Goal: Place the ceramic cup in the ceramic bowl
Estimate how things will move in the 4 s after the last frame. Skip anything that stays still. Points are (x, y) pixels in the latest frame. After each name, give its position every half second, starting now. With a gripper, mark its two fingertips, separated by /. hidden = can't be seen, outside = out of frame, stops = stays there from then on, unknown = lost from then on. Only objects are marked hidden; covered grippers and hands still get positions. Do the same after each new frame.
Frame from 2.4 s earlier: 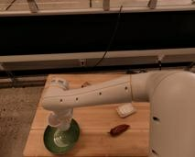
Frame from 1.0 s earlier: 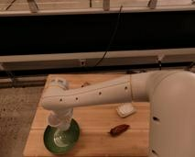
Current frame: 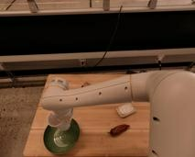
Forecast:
white ceramic cup: (59, 121) (59, 121) (59, 121) (59, 121) (59, 121) (60, 121) (62, 123) (63, 126) (63, 127)
robot's right gripper: (68, 123)/(66, 123) (68, 123)/(66, 123) (68, 123)/(66, 123) (68, 123)/(65, 123) (68, 123)/(65, 123) (72, 123)/(63, 123) (81, 124)/(58, 123) (84, 125)/(61, 122) (90, 124)/(66, 119)

